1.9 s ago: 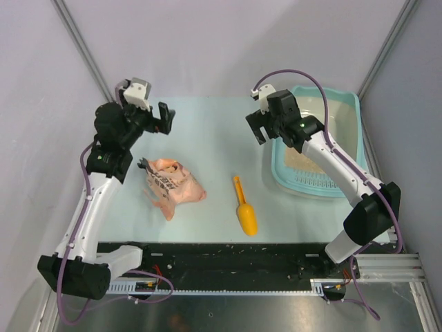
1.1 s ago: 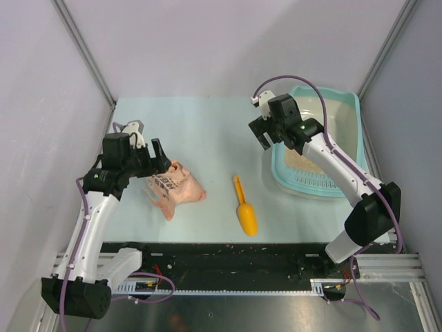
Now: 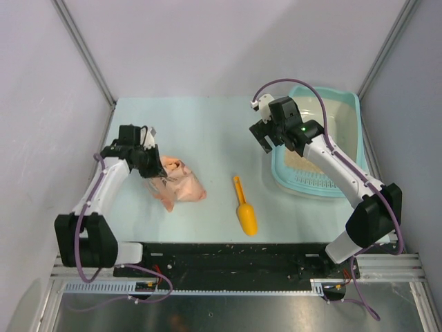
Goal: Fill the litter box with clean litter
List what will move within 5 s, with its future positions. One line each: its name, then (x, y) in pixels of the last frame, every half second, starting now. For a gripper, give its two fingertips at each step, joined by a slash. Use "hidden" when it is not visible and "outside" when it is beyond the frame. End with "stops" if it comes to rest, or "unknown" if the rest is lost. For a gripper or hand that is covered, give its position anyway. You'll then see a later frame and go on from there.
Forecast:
pink cat litter bag: (175, 183) (172, 174) (167, 171) (165, 171) (166, 171) (171, 171) (193, 175) (204, 175) stops
robot's left gripper: (165, 174)/(165, 174) (172, 150)/(172, 150) (189, 146)/(195, 163) (140, 137)/(165, 139) (153, 161)/(171, 157) (171, 155)/(171, 155) (208, 165)/(208, 165) (209, 153)/(210, 172) (187, 131)/(197, 150) (187, 142)/(197, 158) (187, 143)/(198, 159)
robot's right gripper: (266, 142)/(286, 127) (267, 142)/(288, 128) (270, 142)/(291, 130) (268, 143)/(289, 131) (268, 144)/(288, 132) (273, 145)/(293, 133) (271, 148)/(290, 136) (267, 151)/(278, 133) (236, 165)/(238, 148) (231, 162)/(231, 149) (228, 162)/(229, 154)

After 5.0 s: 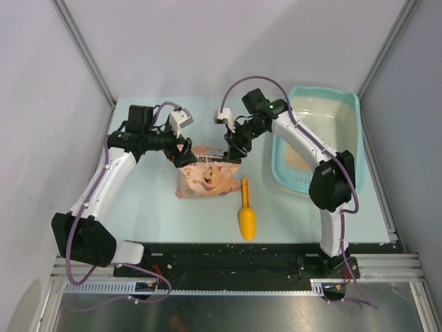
pink cat litter bag: (205, 173) (205, 172) (205, 172) (205, 172) (205, 172) (205, 172) (204, 168) (204, 164) (204, 163) (202, 166) (202, 167)
black bag clip: (227, 158) (234, 165) (267, 205) (281, 221) (281, 218) stops
robot's left gripper: (187, 143)/(198, 159) (188, 145)/(199, 160) (189, 145)/(200, 160) (192, 144)/(204, 159) (160, 134)/(179, 135) (172, 152)/(184, 142) (189, 144)/(190, 143) (185, 142)/(185, 142) (181, 132)/(186, 134) (188, 115)/(196, 134) (199, 139)/(201, 152)
robot's right gripper: (228, 161)/(228, 154) (232, 149)/(232, 149) (270, 207)/(270, 207) (282, 220)/(281, 217) (280, 207)/(280, 186) (267, 183)/(276, 163) (246, 161)/(260, 147) (213, 143)/(222, 137) (209, 137)/(209, 137) (202, 144)/(202, 144) (204, 144)/(204, 144)

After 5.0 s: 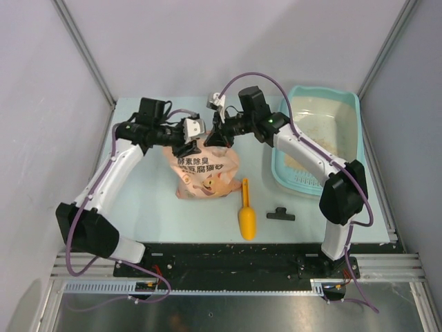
pink cat litter bag: (202, 167) (203, 170) (203, 174) (203, 173) (204, 172) (204, 172) (204, 170) (206, 164) (212, 159) (214, 167) (215, 164)
robot's left gripper: (200, 140)/(202, 152) (202, 151)/(202, 151) (200, 159)/(200, 159) (201, 158)/(201, 158) (198, 153)/(198, 153) (201, 154)/(201, 154) (202, 154)/(202, 154) (203, 139)/(203, 139) (209, 140)/(209, 140) (219, 156)/(219, 156) (218, 152)/(218, 152)
robot's right gripper: (204, 144)/(204, 144) (213, 129)/(223, 117) (221, 153)/(235, 142) (220, 159)/(234, 149) (226, 158)/(244, 149) (230, 156)/(249, 147) (231, 161)/(236, 157) (232, 147)/(232, 147) (235, 138)/(235, 138) (229, 152)/(241, 145) (246, 147)/(253, 143)

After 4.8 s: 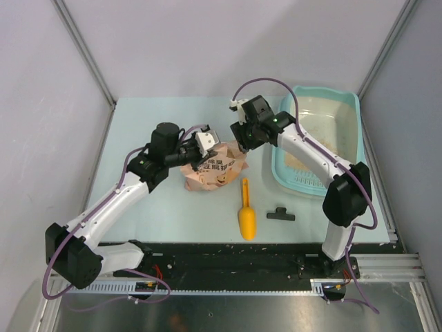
pink cat litter bag: (214, 166) (215, 161) (222, 150) (223, 145) (222, 141) stops
orange plastic scoop: (247, 212) (247, 212) (247, 212) (247, 212) (247, 212) (247, 212) (247, 212) (246, 212) (243, 211) (226, 197) (217, 179)
robot's left gripper: (218, 153)/(218, 153) (218, 141)/(218, 141) (223, 124)/(223, 124) (229, 114)/(234, 130) (225, 136)/(230, 156) (225, 148)/(229, 167) (235, 175)/(241, 190) (239, 195)/(251, 202) (247, 196)/(252, 198) (242, 201)/(243, 201) (232, 174)/(233, 174)
robot's right gripper: (241, 149)/(251, 144) (244, 141)/(244, 141) (249, 130)/(249, 130) (249, 131)/(249, 131) (243, 125)/(248, 123) (238, 119)/(250, 114) (269, 118)/(290, 111) (282, 127)/(303, 122) (298, 131)/(320, 128) (287, 139)/(303, 131) (254, 167)/(253, 146)

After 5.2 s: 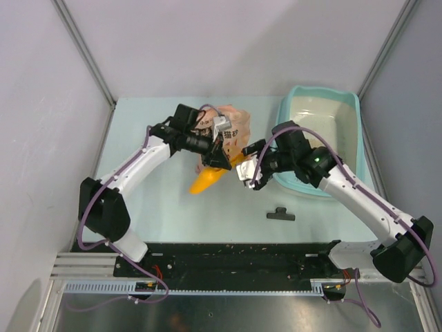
orange plastic scoop: (215, 174) (214, 174) (226, 168) (240, 157) (239, 160) (238, 152) (237, 142) (240, 139) (243, 138) (246, 138) (248, 138)
robot's left gripper: (231, 166)/(231, 167) (231, 166)/(231, 167) (220, 149)/(223, 161) (219, 137)/(221, 155) (226, 147)/(226, 147) (227, 148)/(227, 148) (234, 138)/(234, 138) (242, 136)/(242, 136) (245, 134)/(245, 134) (241, 128)/(246, 135) (251, 132)/(252, 134)
robot's right gripper: (247, 173)/(241, 152) (234, 164)/(231, 155) (253, 172)/(251, 167) (252, 170)/(252, 165) (251, 169)/(251, 165) (264, 116)/(276, 109) (262, 119)/(269, 115) (254, 122)/(259, 118) (255, 121)/(257, 119) stops

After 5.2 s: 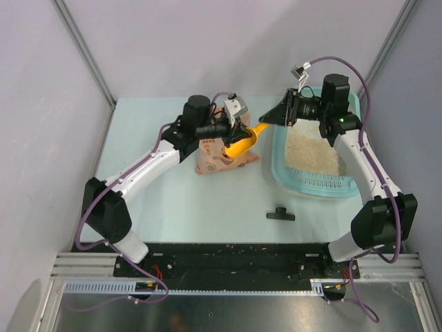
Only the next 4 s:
pink cat litter bag: (221, 140) (221, 140) (221, 140) (221, 140) (221, 140) (222, 140) (223, 143) (225, 147) (227, 150)
orange plastic scoop: (249, 138) (249, 138) (249, 141) (278, 115) (280, 114) (275, 110) (258, 99) (258, 116) (256, 127)
robot's left gripper: (252, 134)/(252, 134) (251, 132)/(251, 132) (251, 134)/(252, 136) (215, 89)/(227, 108) (206, 102)/(217, 117) (211, 114)/(211, 114) (213, 121)/(213, 121) (218, 129)/(218, 129) (222, 138)/(222, 138)
robot's right gripper: (259, 120)/(260, 119) (260, 126)/(262, 125) (264, 129)/(265, 127) (290, 107)/(293, 106) (293, 108)/(296, 107) (282, 104)/(286, 103) (261, 92)/(265, 90) (262, 107)/(266, 104) (256, 123)/(261, 122)

